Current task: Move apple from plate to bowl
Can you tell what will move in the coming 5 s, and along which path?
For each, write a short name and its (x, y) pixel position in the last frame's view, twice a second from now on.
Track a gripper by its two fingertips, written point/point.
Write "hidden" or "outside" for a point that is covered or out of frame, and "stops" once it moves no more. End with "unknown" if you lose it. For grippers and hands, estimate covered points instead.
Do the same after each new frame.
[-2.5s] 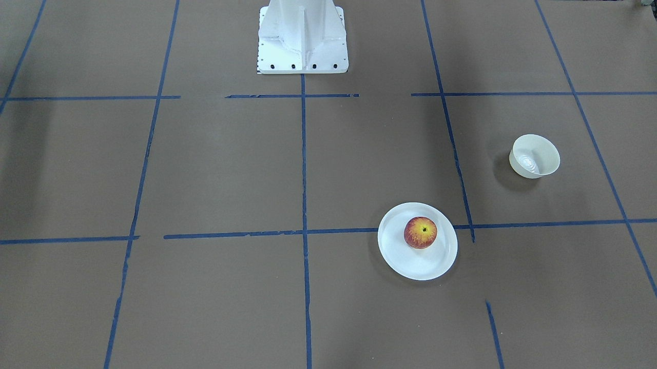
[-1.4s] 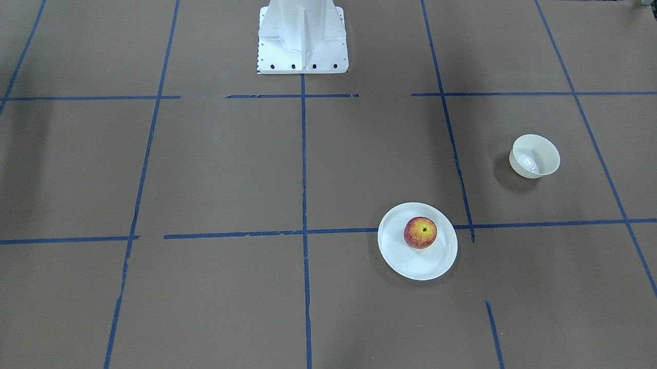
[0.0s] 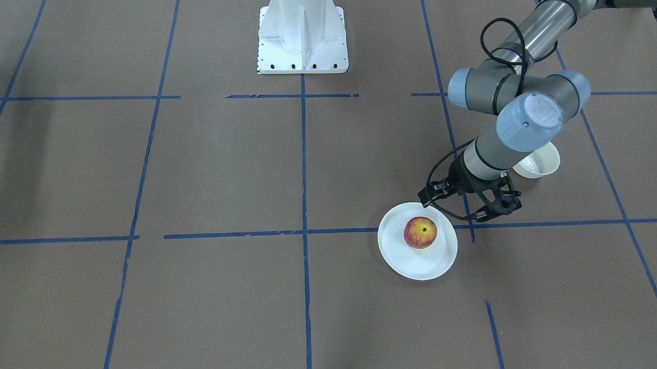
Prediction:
red-yellow apple: (420, 233) (420, 233) (420, 233) (421, 234) (422, 235) (467, 194) (523, 151) (543, 140) (543, 148) (543, 156) (541, 159)
robot's left gripper: (457, 193)/(425, 203) (437, 212)/(405, 226) (437, 223)/(405, 237) (434, 227)/(403, 240) (429, 230)/(405, 240) (467, 199)/(440, 206) (533, 145)/(506, 147) (552, 143)/(527, 145) (551, 151)/(527, 153) (547, 158)/(523, 160) (547, 159)/(523, 162)

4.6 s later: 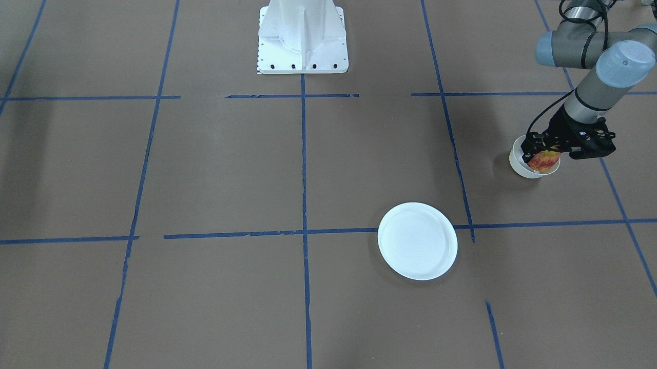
robot's left gripper: (547, 159)/(523, 161) (548, 159)/(522, 162) (551, 156)/(521, 159) (586, 137)/(551, 138) outside/(651, 111) outside outside outside outside stops

